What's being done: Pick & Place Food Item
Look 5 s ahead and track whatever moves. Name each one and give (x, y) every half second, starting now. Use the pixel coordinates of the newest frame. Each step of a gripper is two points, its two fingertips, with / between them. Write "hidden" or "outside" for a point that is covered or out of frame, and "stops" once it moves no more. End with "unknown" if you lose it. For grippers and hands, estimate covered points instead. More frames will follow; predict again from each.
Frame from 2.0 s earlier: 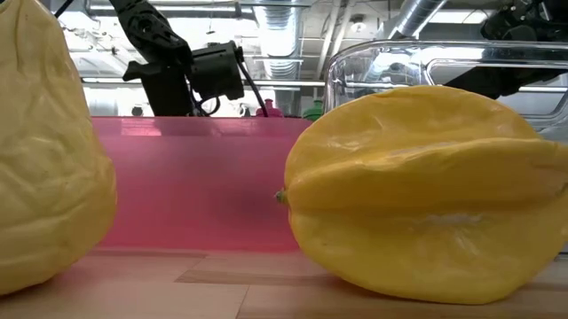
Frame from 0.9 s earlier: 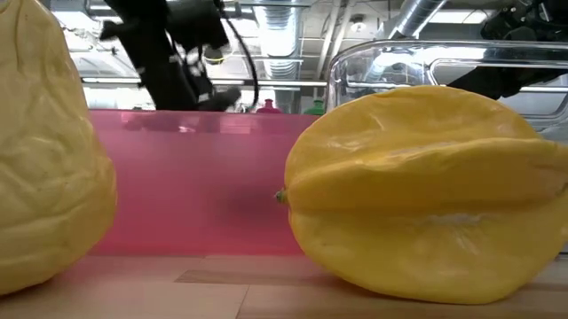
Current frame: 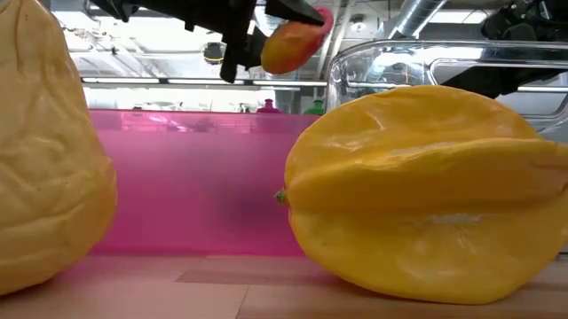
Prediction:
red-orange mango: (296, 41) (335, 54) (345, 77) (348, 86) (347, 90) hidden hidden hidden hidden hidden hidden
robot's left gripper: (304, 51)/(319, 23) (339, 62)/(360, 40) (351, 82)/(374, 66) (350, 91)/(376, 74) (350, 94)/(377, 72) (357, 95)/(384, 69) (355, 77)/(384, 44) (273, 42)/outside outside outside outside

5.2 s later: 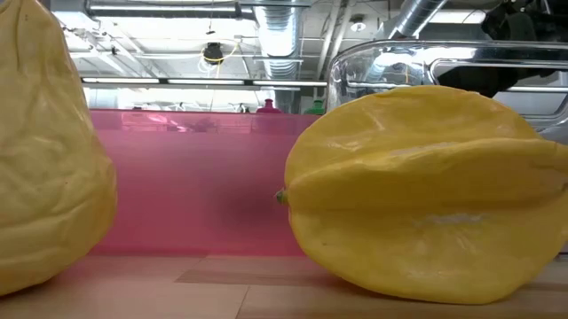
dark red fruit: hidden hidden hidden hidden hidden hidden hidden (100, 81) (217, 5) (304, 3) (367, 1)
robot's left gripper: outside (213, 28)/outside (20, 70)/outside outside outside outside outside (83, 77)/(88, 57) (200, 3)/outside outside (352, 6)/outside

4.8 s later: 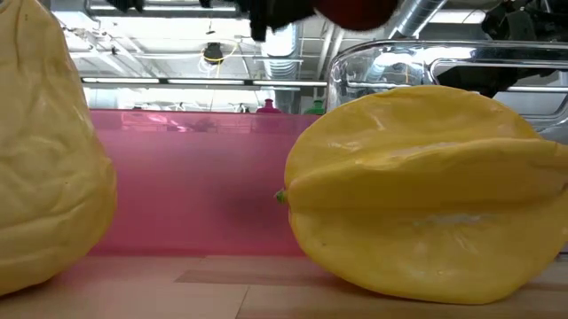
dark red fruit: (356, 2) (385, 0) (388, 0) (382, 21) (401, 58) (428, 94) stops
robot's left gripper: outside outside outside (355, 34)/outside (350, 55)/(358, 10) (346, 32)/outside (294, 15)/outside (270, 61)/(274, 48) (246, 83)/(250, 79) (219, 75)/(220, 72) (203, 59)/(204, 56)
robot's right gripper: (433, 82)/(433, 82) (433, 82)/(433, 82) (433, 82)/(433, 82) (433, 82)/(433, 82) (433, 82)/(433, 82) (433, 82)/(433, 82) (433, 82)/(433, 82) (433, 83)/(433, 83) (433, 89)/(433, 89) (431, 85)/(431, 85) (436, 136)/(436, 136)

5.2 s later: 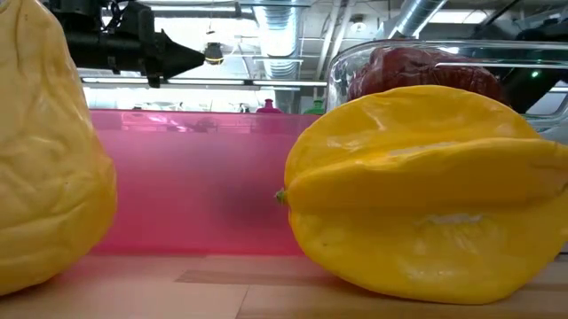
robot's left gripper: (203, 59)/(204, 56) (203, 59)/(204, 57) (203, 62)/(204, 61) (203, 63)/(204, 61) (203, 62)/(204, 61) (203, 63)/(204, 61) (203, 69)/(204, 68) stops
robot's right gripper: (439, 162)/(439, 162) (440, 189)/(440, 189) (433, 182)/(433, 182) (442, 188)/(442, 188) (456, 197)/(456, 197) (442, 184)/(442, 184) (430, 186)/(430, 186) (433, 191)/(433, 191) (429, 191)/(429, 191) (429, 195)/(429, 195) (426, 177)/(426, 177)

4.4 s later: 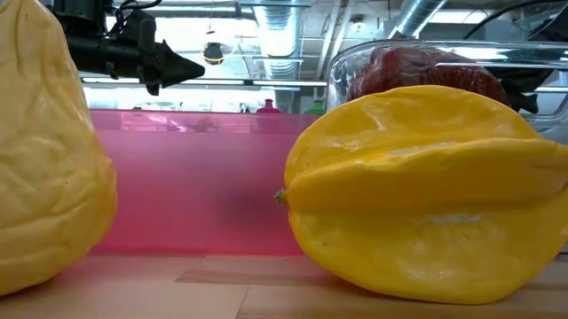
robot's right gripper: (430, 195)/(430, 195) (423, 182)/(423, 182) (438, 185)/(438, 185) (442, 188)/(442, 188) (444, 188)/(444, 188) (439, 188)/(439, 188) (441, 192)/(441, 192) (454, 201)/(454, 201) (450, 197)/(450, 197) (433, 182)/(433, 182) (432, 182)/(432, 182)

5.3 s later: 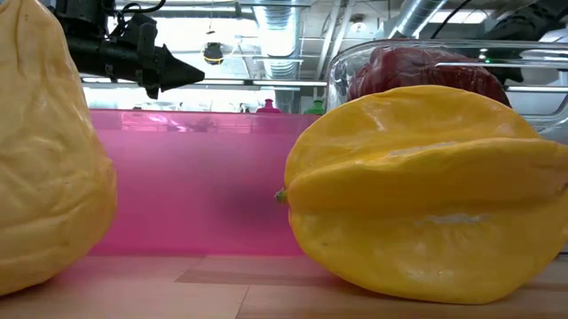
robot's right gripper: (424, 173)/(424, 173) (435, 169)/(435, 169) (445, 169)/(445, 169) (446, 184)/(446, 184) (436, 191)/(436, 191) (423, 181)/(423, 181) (425, 183)/(425, 183) (434, 186)/(434, 186) (436, 188)/(436, 188) stops

